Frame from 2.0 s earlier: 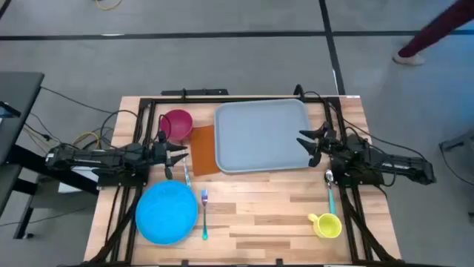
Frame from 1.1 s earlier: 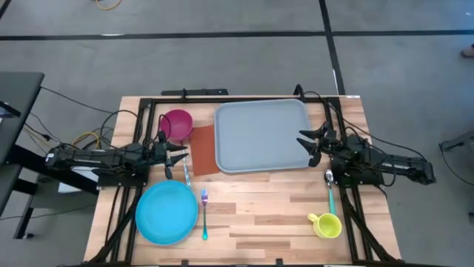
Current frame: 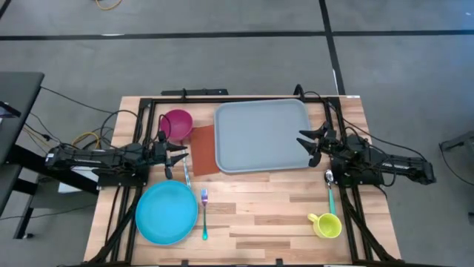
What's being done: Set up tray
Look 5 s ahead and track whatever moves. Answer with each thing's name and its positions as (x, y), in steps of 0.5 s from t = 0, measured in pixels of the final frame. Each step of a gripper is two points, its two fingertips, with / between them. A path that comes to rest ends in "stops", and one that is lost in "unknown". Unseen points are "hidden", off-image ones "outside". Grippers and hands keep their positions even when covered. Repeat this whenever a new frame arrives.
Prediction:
robot's left gripper: (188, 149)/(189, 154) (188, 149)/(189, 154) (188, 149)/(189, 154) (189, 153)/(189, 158) (189, 152)/(189, 157) (189, 154)/(190, 159) (186, 141)/(187, 145) (178, 131)/(179, 136) (186, 124)/(188, 129) (197, 124)/(200, 128) (197, 123)/(200, 128)
robot's right gripper: (297, 138)/(299, 132) (297, 138)/(299, 132) (297, 138)/(299, 132) (297, 138)/(299, 132) (297, 138)/(299, 132) (298, 137)/(300, 130) (299, 135)/(302, 129) (303, 139)/(304, 132) (275, 157)/(275, 146) (265, 177)/(265, 167) (261, 174)/(261, 165)

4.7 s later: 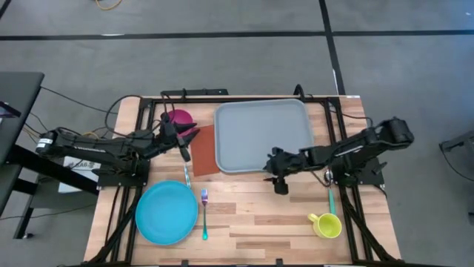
gray tray: (264, 136) (262, 136) (262, 142) (264, 157) (265, 167) (266, 171) stops
robot's left gripper: (197, 123)/(200, 128) (197, 123)/(200, 128) (197, 123)/(200, 128) (198, 124)/(200, 129) (198, 125)/(201, 129) (201, 129)/(203, 134) (197, 132)/(199, 137) (196, 134)/(197, 140) (195, 132)/(197, 138) stops
robot's right gripper: (263, 179)/(263, 169) (259, 173)/(259, 166) (255, 178)/(255, 176) (259, 199)/(259, 198) (260, 209)/(260, 203) (256, 207)/(255, 197) (254, 189)/(254, 180) (260, 182)/(262, 172) (306, 219)/(311, 211) (327, 227)/(332, 217) (330, 221)/(335, 212)

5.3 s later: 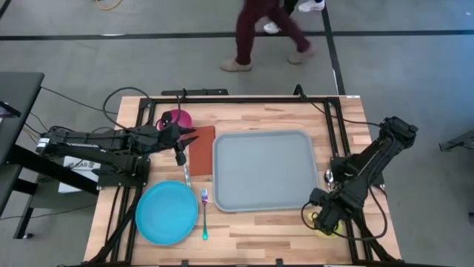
yellow mug: (327, 225) (324, 224) (310, 217) (301, 197) (300, 171) (299, 145) (298, 139) stops
robot's left gripper: (197, 130)/(199, 135) (197, 131)/(199, 137) (197, 131)/(199, 137) (198, 131)/(199, 136) (198, 131)/(199, 137) (197, 132)/(199, 137) (197, 132)/(199, 137) (197, 132)/(199, 137) (197, 132)/(199, 137) (195, 134)/(197, 139) (188, 150)/(189, 154)
robot's right gripper: (327, 217)/(331, 208) (325, 217)/(328, 212) (318, 216)/(318, 216) (299, 169)/(299, 168) (300, 139)/(301, 139) (301, 133)/(301, 132) (302, 131)/(302, 130) (299, 130)/(300, 128) (300, 130)/(301, 124) (294, 127)/(296, 118) (276, 131)/(277, 121)

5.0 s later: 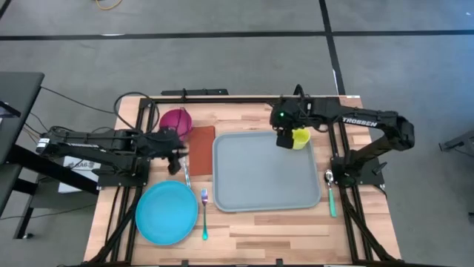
blue plate: (167, 212) (167, 212) (167, 212) (172, 215) (198, 202) (237, 181) (245, 179) stops
robot's left gripper: (188, 150)/(189, 154) (178, 172)/(178, 178) (177, 178)/(176, 183) (175, 185)/(175, 186) (198, 172)/(198, 172) (231, 151)/(231, 151) (237, 154)/(237, 155) (239, 145)/(239, 151) (222, 133)/(222, 136) (191, 101)/(191, 101) (171, 114)/(172, 115)
robot's right gripper: (276, 131)/(277, 121) (268, 140)/(269, 129) (267, 140)/(268, 129) (267, 140)/(268, 129) (268, 140)/(269, 129) (278, 143)/(279, 133) (282, 144)/(284, 134) (282, 144)/(284, 134) (273, 154)/(274, 145) (253, 172)/(253, 166) (246, 174)/(246, 168)

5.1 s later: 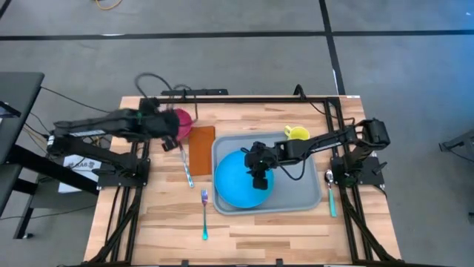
pink bowl: (176, 125) (176, 125) (176, 124) (175, 122) (183, 124) (208, 145) (235, 172) (245, 178) (245, 173) stops
robot's left gripper: (172, 120)/(173, 122) (186, 134)/(188, 139) (184, 131)/(187, 136) (185, 132)/(187, 136) (187, 136)/(188, 136) (215, 174)/(215, 174) (226, 187)/(226, 187) (229, 189)/(229, 189) (232, 186)/(231, 187) (236, 182)/(233, 185) (230, 183)/(226, 187)
robot's right gripper: (246, 173)/(246, 168) (246, 174)/(246, 168) (246, 173)/(246, 167) (246, 173)/(246, 167) (252, 173)/(252, 168) (261, 180)/(261, 174) (272, 193)/(273, 186) (288, 194)/(291, 188) stops

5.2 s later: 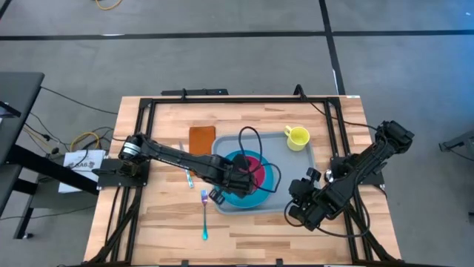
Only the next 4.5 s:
pink bowl: (247, 173) (245, 173) (243, 174) (240, 177) (239, 179) (239, 179) (242, 180) stops
robot's left gripper: (237, 178)/(235, 182) (236, 178)/(236, 178) (233, 182)/(233, 182) (232, 178)/(232, 178) (243, 181)/(243, 181) (255, 175)/(255, 175) (255, 175)/(255, 175) (256, 172)/(256, 172) (246, 159)/(246, 159) (214, 130)/(214, 131)
robot's right gripper: (291, 193)/(293, 187) (291, 192)/(293, 186) (290, 192)/(293, 186) (290, 192)/(292, 186) (290, 192)/(292, 186) (290, 192)/(292, 186) (290, 192)/(292, 186) (290, 191)/(292, 185) (284, 190)/(286, 184) (279, 180)/(281, 174)

